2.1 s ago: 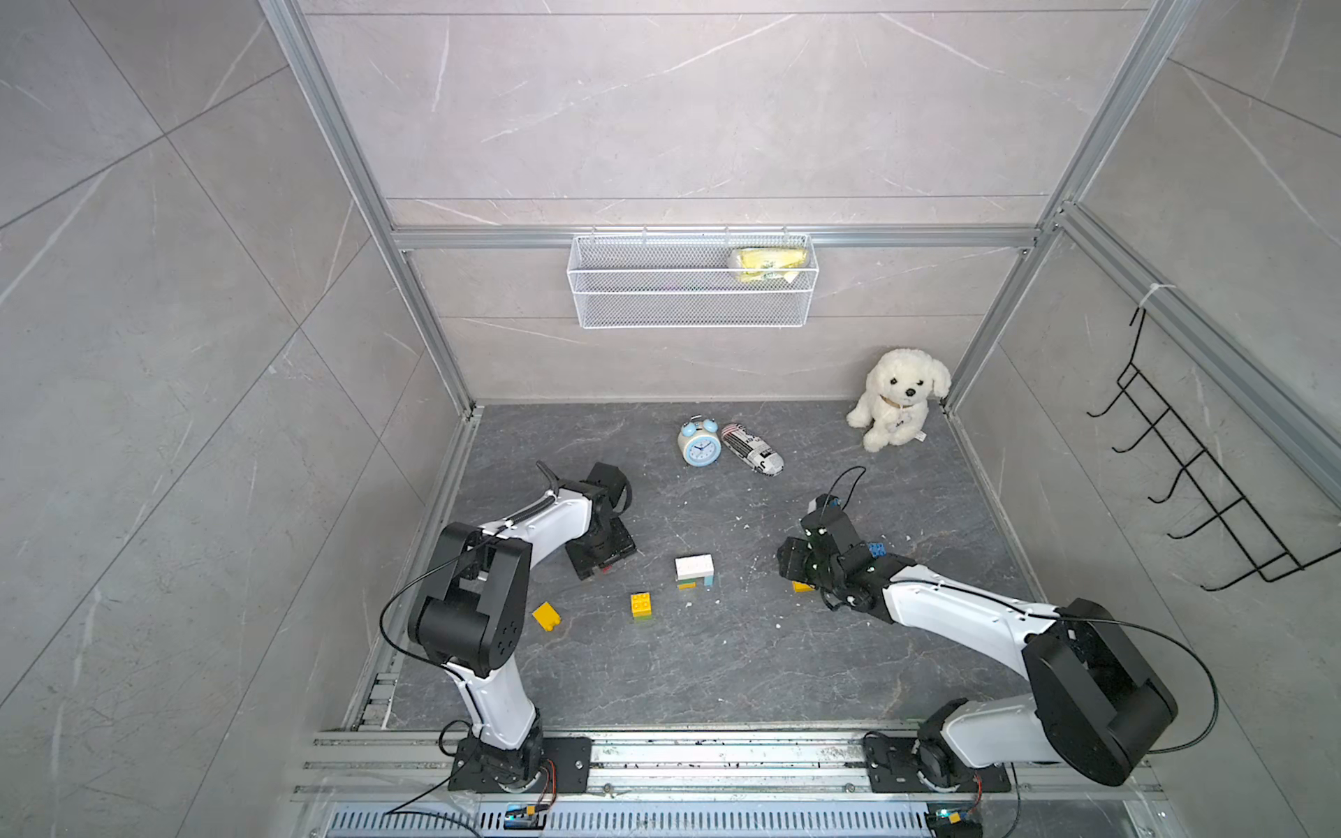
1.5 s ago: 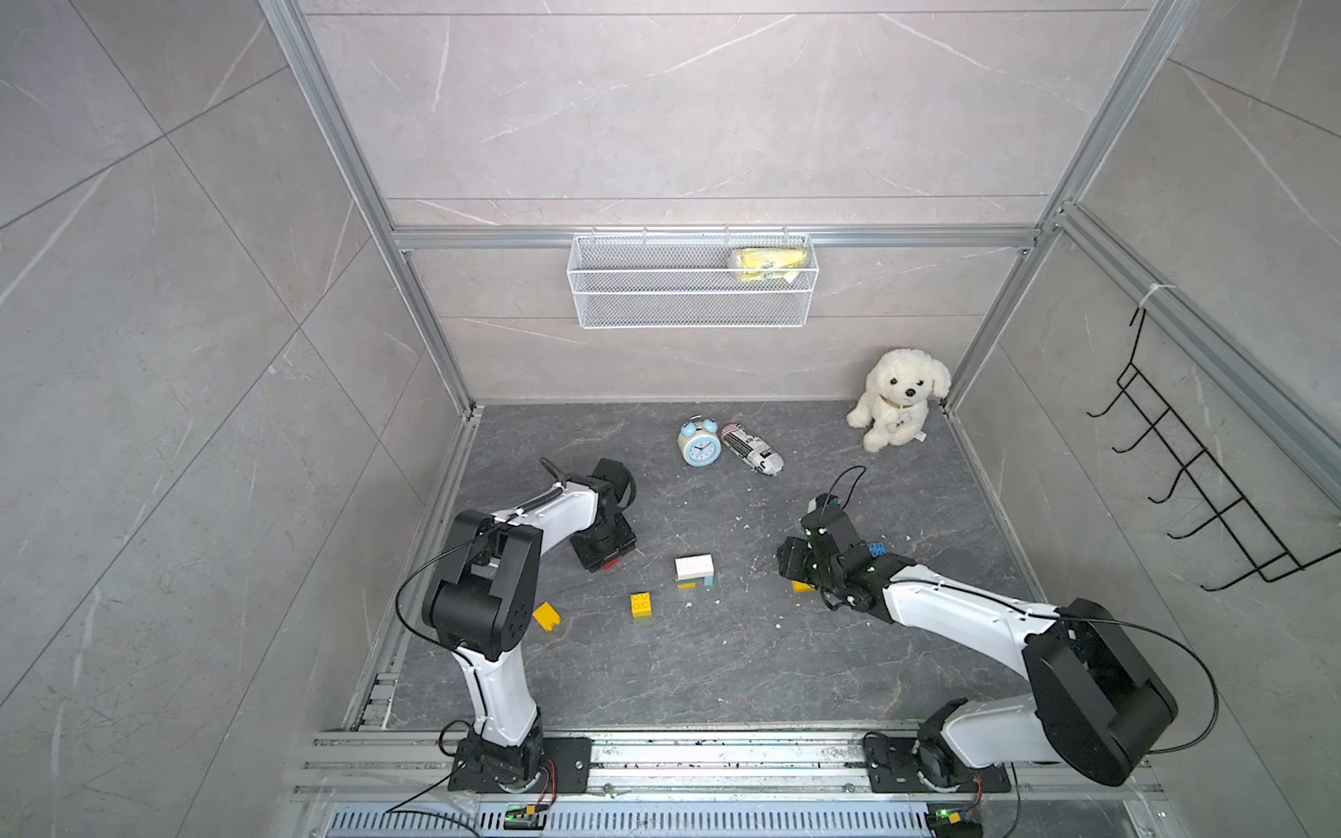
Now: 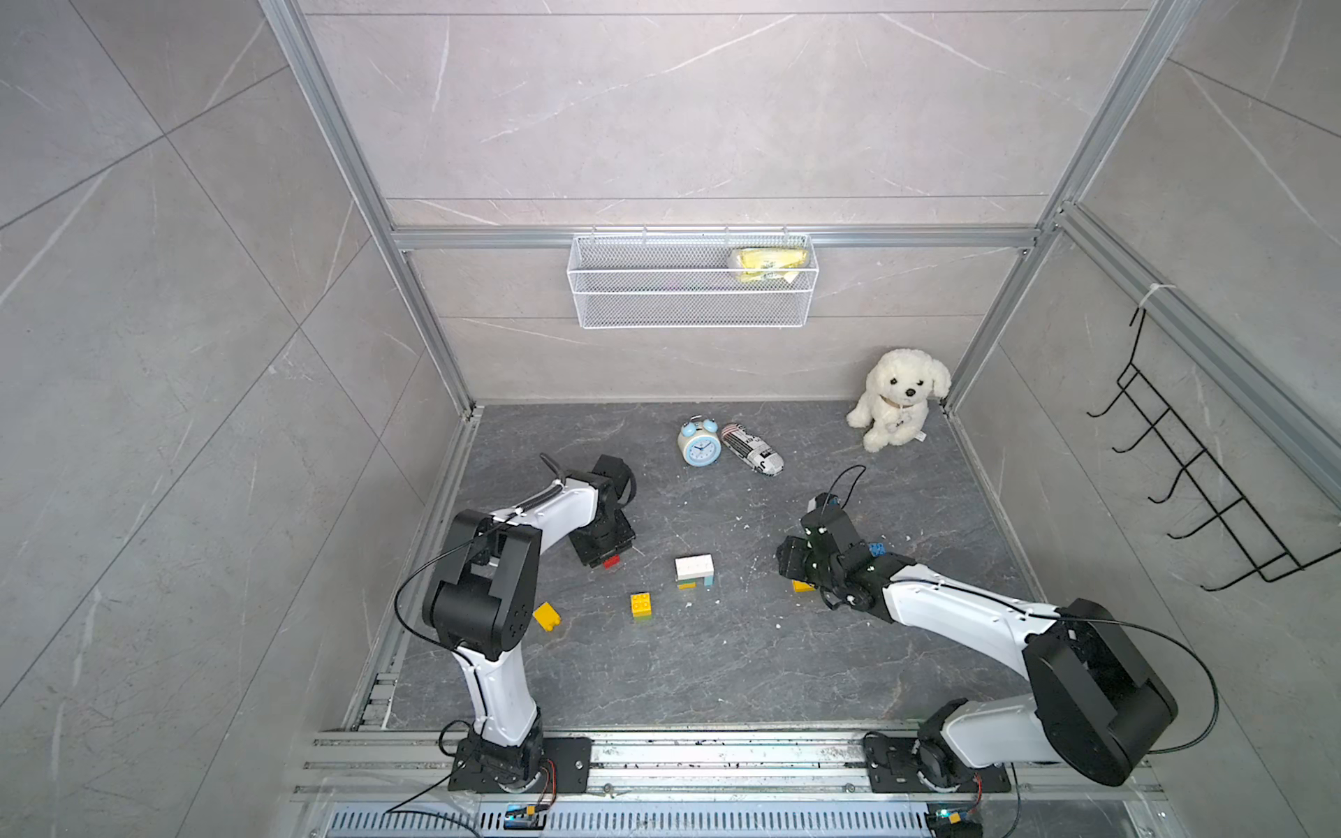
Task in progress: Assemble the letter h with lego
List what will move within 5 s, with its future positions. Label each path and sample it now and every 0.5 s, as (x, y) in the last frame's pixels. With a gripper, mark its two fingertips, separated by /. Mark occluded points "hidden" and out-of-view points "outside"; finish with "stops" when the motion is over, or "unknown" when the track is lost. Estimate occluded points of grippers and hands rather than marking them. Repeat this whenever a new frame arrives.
red lego brick: (610, 559) (610, 559) (634, 565) (639, 586) (641, 601) (641, 601) hidden hidden hidden hidden (682, 551)
yellow square lego brick: (641, 605) (641, 605) (641, 605) (641, 605) (641, 605) (641, 605) (645, 607) (651, 600) (657, 587) (666, 573) (682, 560)
robot's left gripper: (601, 561)/(618, 551) (604, 559)/(618, 551) (628, 562)/(644, 557) (629, 597)/(646, 593) (633, 602)/(650, 598) (635, 605)/(651, 601) (634, 609)/(651, 606) (634, 614)/(661, 609) (638, 608)/(655, 605) (663, 561)/(681, 558) (676, 558)/(693, 556)

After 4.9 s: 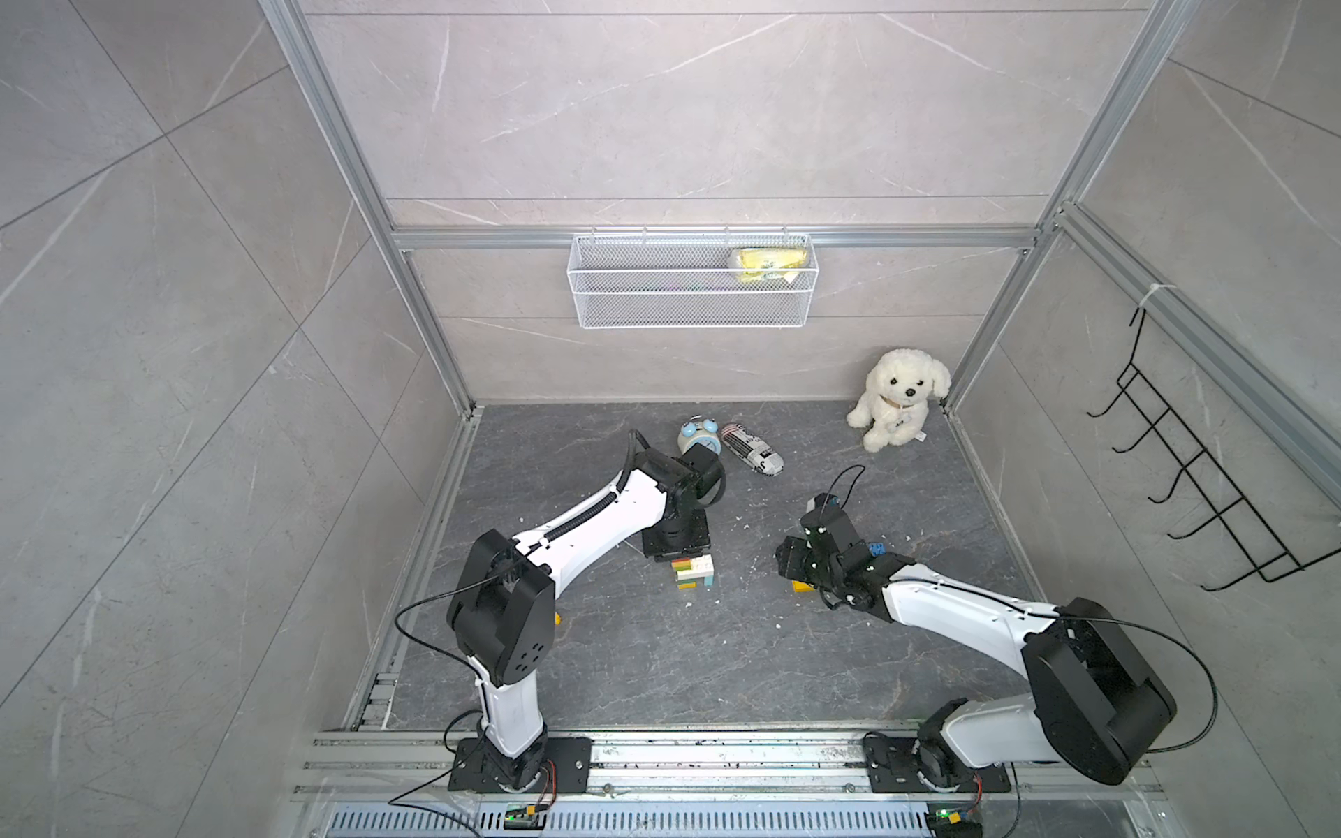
robot's left gripper: (674, 559)/(692, 557) (679, 559)/(697, 557) (680, 563)/(697, 561) (681, 563)/(698, 561) (678, 563)/(701, 560) (663, 534)/(720, 530) (590, 589)/(644, 587) (583, 567)/(638, 561) stops
robot's right gripper: (777, 552)/(801, 557) (776, 552)/(801, 557) (776, 552)/(801, 557) (776, 552)/(801, 557) (776, 550)/(802, 556) (761, 549)/(804, 556) (725, 572)/(747, 553) (705, 582)/(719, 550) (690, 596)/(700, 565) (684, 595)/(694, 570) (682, 586)/(693, 564)

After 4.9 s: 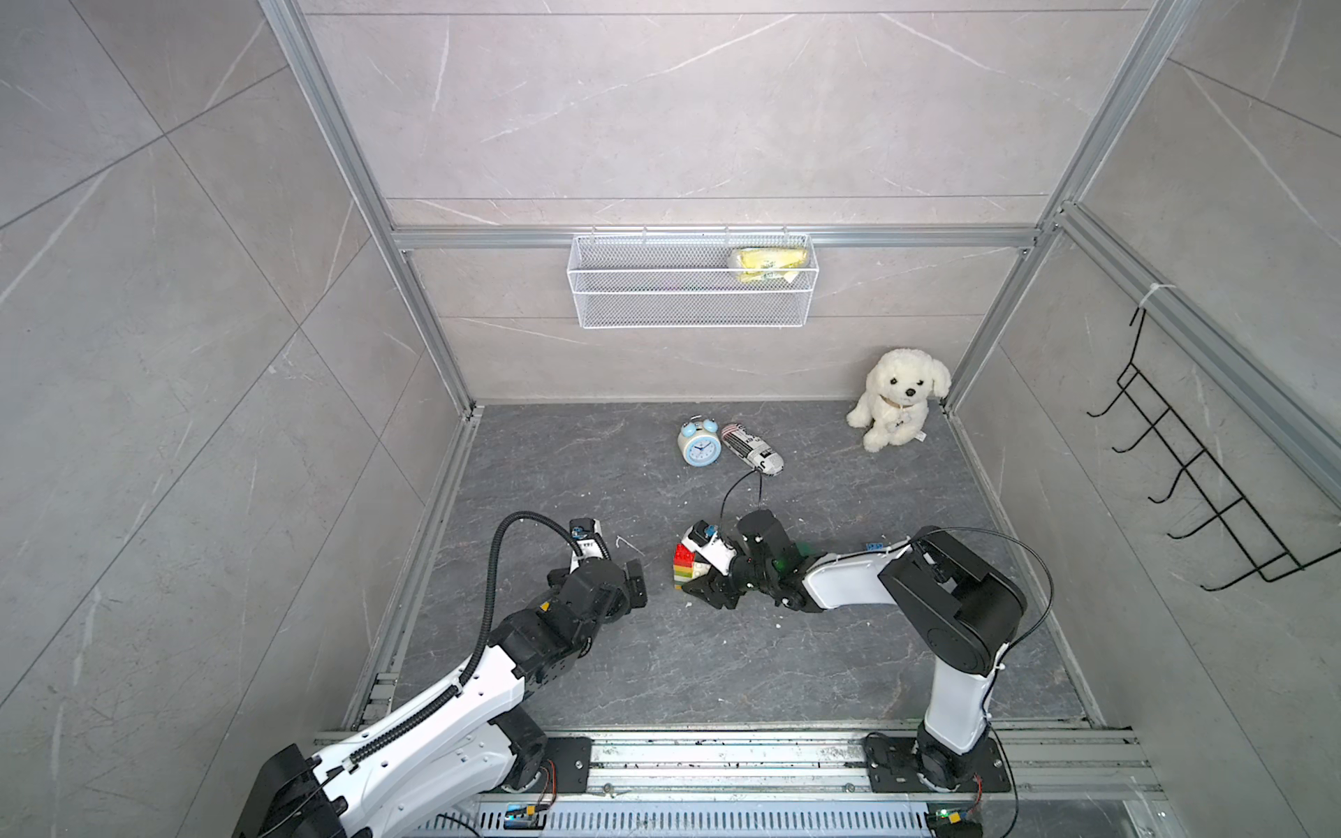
red lego brick: (683, 555) (681, 543) (668, 531) (627, 520) stops
yellow square lego brick: (683, 566) (678, 555) (664, 543) (622, 528) (618, 531) (620, 532) (622, 532) (622, 532) (622, 532) (622, 532) hidden
white lego brick with coloured legs: (691, 576) (685, 574) (669, 569) (627, 557) stops
robot's left gripper: (583, 568)/(638, 563) (583, 568)/(638, 563) (566, 574)/(621, 565) (555, 578)/(611, 565) (552, 579)/(609, 565) (552, 579)/(608, 564) (556, 579)/(612, 565) (568, 583)/(623, 571) (579, 583)/(633, 573) (585, 585)/(639, 576) (594, 585)/(647, 578)
robot's right gripper: (683, 589)/(693, 566) (682, 579)/(690, 563) (662, 561)/(670, 554) (617, 555)/(629, 557) (607, 548)/(629, 554) (629, 553)/(666, 548) (743, 511)/(793, 512) (801, 571)/(842, 573) (791, 587)/(826, 590) (771, 592)/(795, 592) (724, 595)/(756, 596)

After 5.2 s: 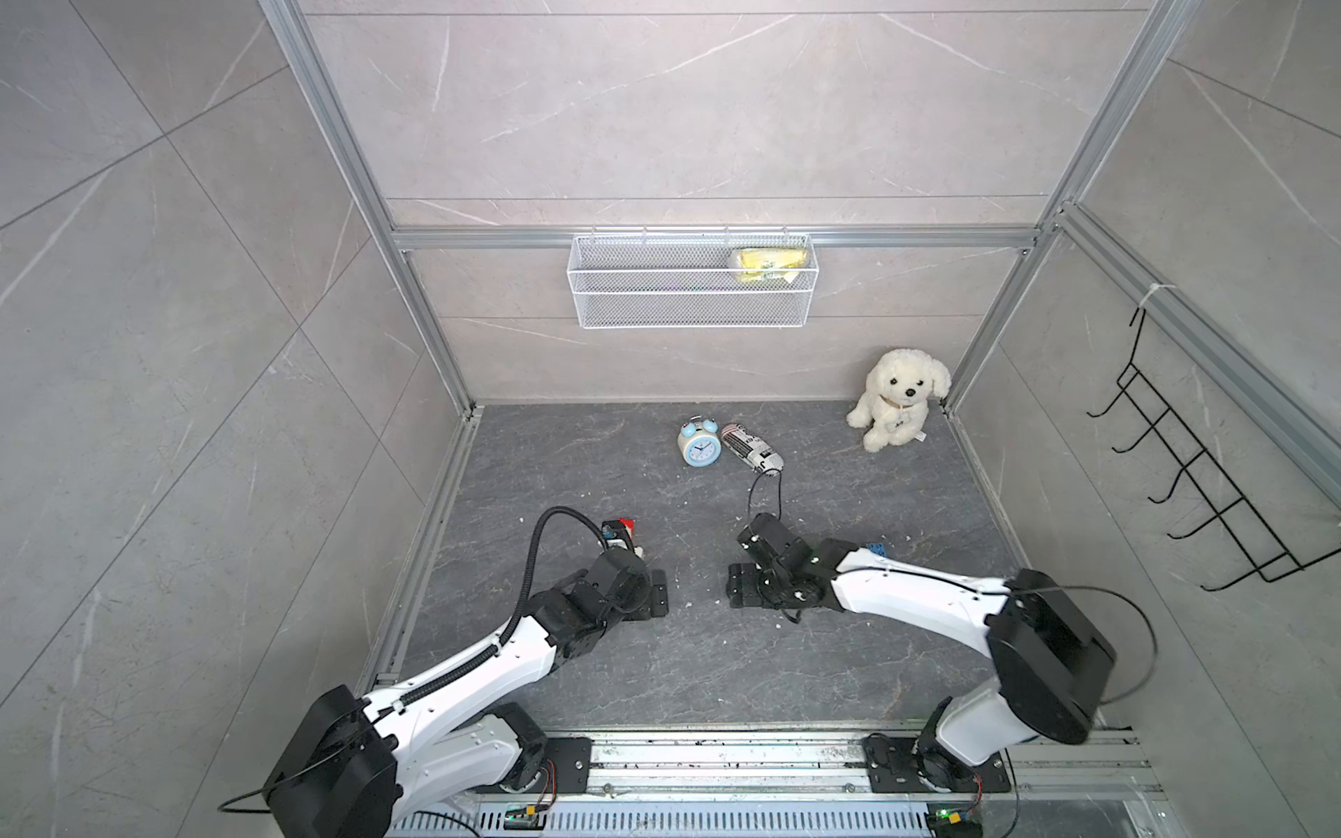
yellow flat lego brick: hidden hidden (742, 589) (742, 589) (739, 586) (742, 579) (750, 569) (761, 563) (777, 561) (780, 555) hidden
robot's left gripper: (613, 584)/(665, 582) (710, 569)/(759, 579) (725, 574)/(769, 587) (731, 587)/(759, 596) (736, 587)/(758, 593) (700, 551)/(717, 542) (736, 556)/(747, 541) (759, 564)/(769, 549) (776, 567)/(787, 552) (757, 570)/(781, 540) (658, 536)/(697, 517)
robot's right gripper: (728, 590)/(767, 590) (812, 569)/(854, 579) (818, 554)/(857, 568) (819, 551)/(858, 565) (809, 555)/(849, 564) (760, 568)/(782, 563) (751, 566)/(766, 562) (757, 564)/(773, 562) (766, 559)/(776, 558) (775, 559)/(781, 559) (763, 567)/(771, 566)

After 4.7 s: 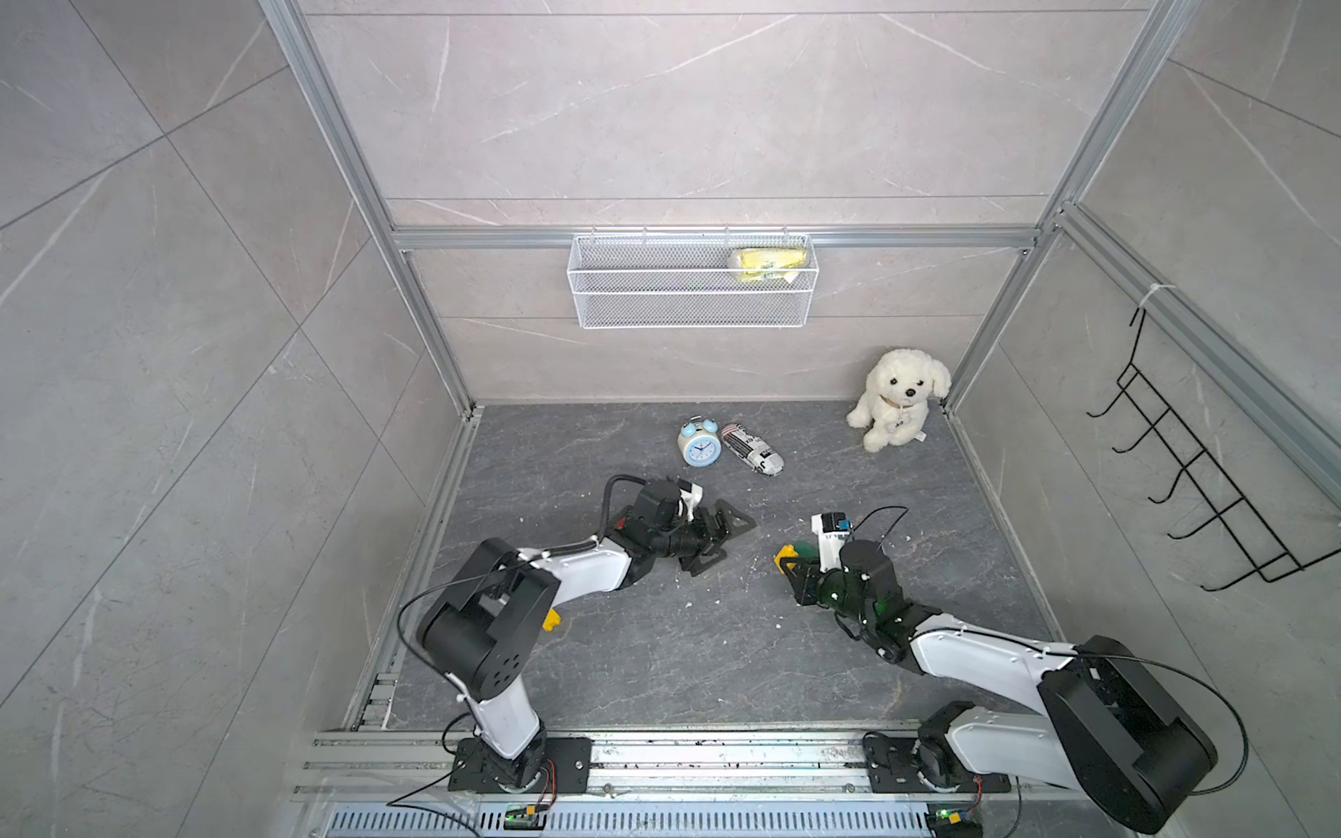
yellow flat lego brick: (786, 555) hidden hidden hidden hidden (694, 557) stops
robot's left gripper: (729, 553)/(756, 526) (616, 540)/(658, 517) (594, 557)/(636, 528) (586, 559)/(628, 528) (584, 559)/(625, 528) (583, 558)/(625, 528) (589, 563)/(632, 535) (590, 563)/(634, 535) (593, 561)/(636, 534) (607, 558)/(651, 535) (614, 556)/(659, 536)
robot's right gripper: (781, 562)/(788, 561) (745, 562)/(753, 562) (692, 553)/(700, 554) (684, 558)/(703, 560) (680, 560)/(721, 563) (805, 518)/(840, 536) (796, 549)/(831, 568) (787, 542)/(821, 557) (791, 549)/(817, 557) (771, 568)/(794, 571) (752, 578)/(778, 580)

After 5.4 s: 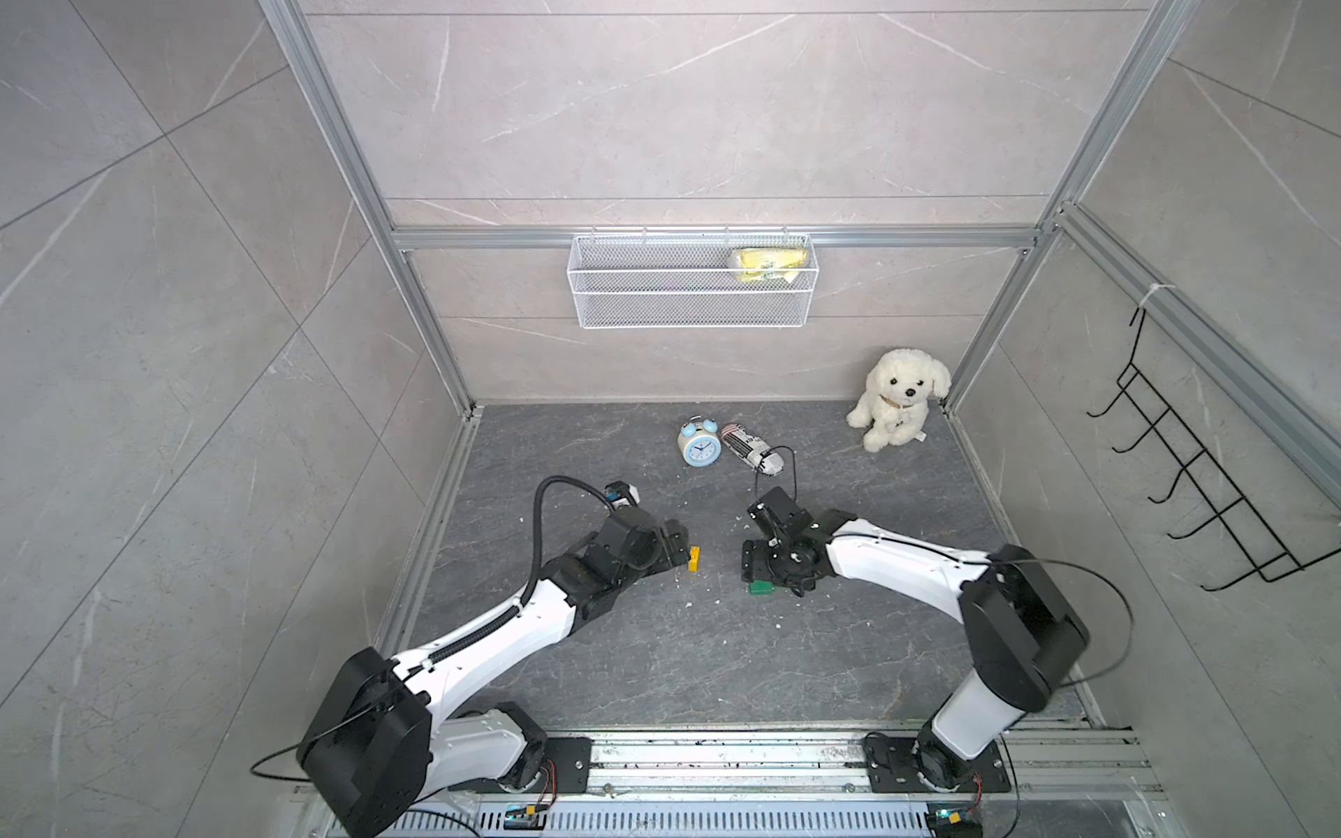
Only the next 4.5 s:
green lego brick: (761, 587) (761, 587) (761, 587) (762, 586) (762, 582) (761, 547) (781, 548) (787, 553) (777, 555) (764, 558)
robot's left gripper: (639, 546)/(687, 532) (731, 579)/(785, 580) (738, 583)/(783, 580) (747, 587)/(775, 584) (757, 583)/(779, 577) (748, 540)/(763, 526) (784, 548)/(798, 533) (788, 555)/(802, 541) (764, 560)/(799, 533) (642, 534)/(690, 520)
robot's right gripper: (745, 570)/(786, 575) (829, 561)/(872, 575) (834, 555)/(876, 571) (831, 554)/(871, 569) (812, 553)/(843, 563) (775, 553)/(791, 556) (779, 546)/(794, 549) (787, 548)/(793, 549) (794, 545)/(800, 546) (772, 562)/(779, 562)

